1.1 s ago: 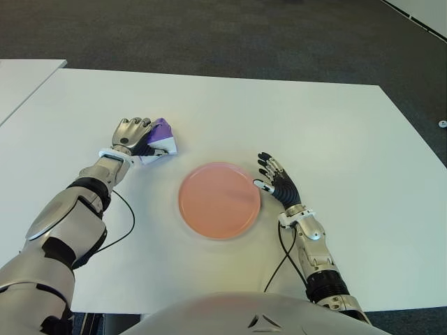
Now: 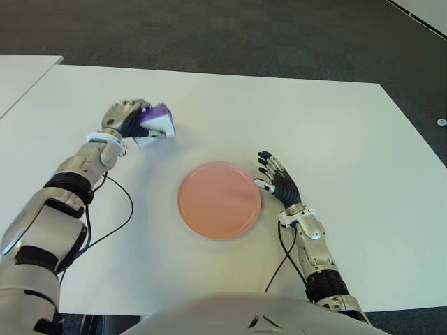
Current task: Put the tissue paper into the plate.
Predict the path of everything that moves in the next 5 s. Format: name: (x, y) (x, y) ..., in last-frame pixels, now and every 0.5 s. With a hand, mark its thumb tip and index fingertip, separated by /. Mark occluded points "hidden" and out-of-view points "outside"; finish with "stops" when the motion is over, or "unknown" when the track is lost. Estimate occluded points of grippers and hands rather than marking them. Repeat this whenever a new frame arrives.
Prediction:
purple tissue pack: (152, 125) (168, 95) (198, 117) (217, 156) (218, 180) (219, 194) (218, 193) (218, 193) (217, 197) (217, 196) (218, 191)
left robot hand: (165, 135)/(153, 107) (179, 114)/(165, 73) (202, 143)/(200, 93) (215, 179)/(224, 134) (216, 199)/(228, 161) (217, 211)/(230, 177) (217, 211)/(231, 177) (220, 214)/(235, 177) (223, 221)/(238, 175) (223, 219)/(238, 170) (221, 210)/(237, 160)

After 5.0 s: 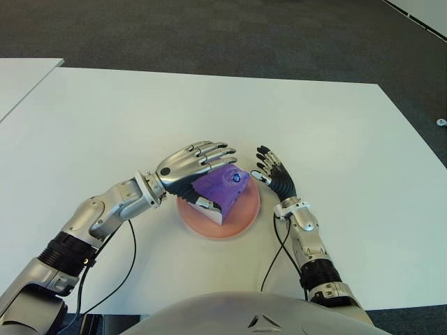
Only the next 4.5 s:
left robot hand: (221, 210)/(237, 160) (183, 156)/(192, 97) (145, 126)/(148, 79) (144, 136)/(138, 112) (160, 147)/(149, 132) (171, 149)/(161, 134) (182, 152)/(173, 135) (183, 153)/(174, 137) (181, 155)/(172, 139) (180, 156)/(171, 141)
right robot hand: (251, 172)/(258, 149) (249, 167)/(255, 145) (248, 165)/(254, 144) (248, 163)/(252, 143) (249, 165)/(255, 144) (252, 169)/(260, 147) (256, 172)/(265, 151) (259, 176)/(271, 153) (263, 179)/(278, 156) (266, 181)/(284, 158)

